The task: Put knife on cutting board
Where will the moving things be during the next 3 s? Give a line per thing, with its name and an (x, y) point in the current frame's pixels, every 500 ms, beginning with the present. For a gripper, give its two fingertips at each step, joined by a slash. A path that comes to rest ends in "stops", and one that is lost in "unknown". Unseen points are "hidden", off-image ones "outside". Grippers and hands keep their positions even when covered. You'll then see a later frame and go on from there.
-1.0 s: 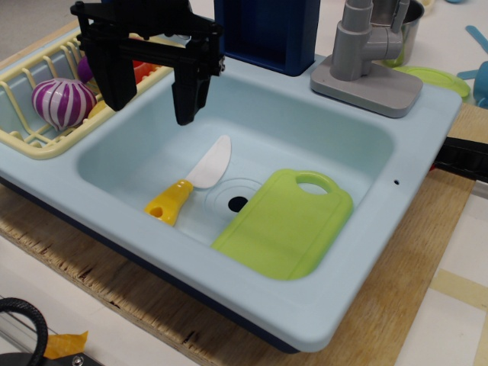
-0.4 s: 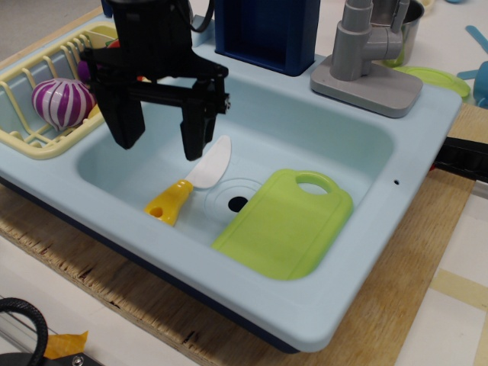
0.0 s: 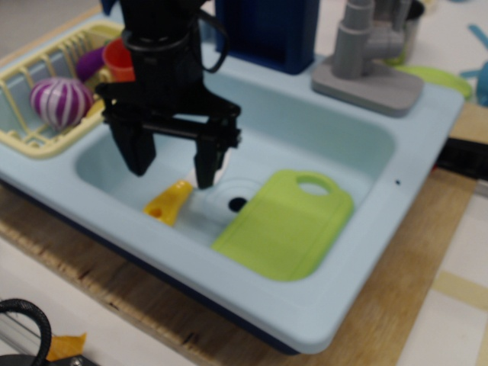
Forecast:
toy knife with yellow handle: (191, 181) (191, 181) (191, 181) (189, 181) (207, 149) (263, 166) (288, 198)
black robot gripper: (140, 174)/(205, 187) (140, 191)/(201, 203) (143, 207)/(197, 219) (152, 209)/(191, 217) (172, 179)/(208, 188) (228, 204)/(266, 207) (240, 214)/(297, 223)

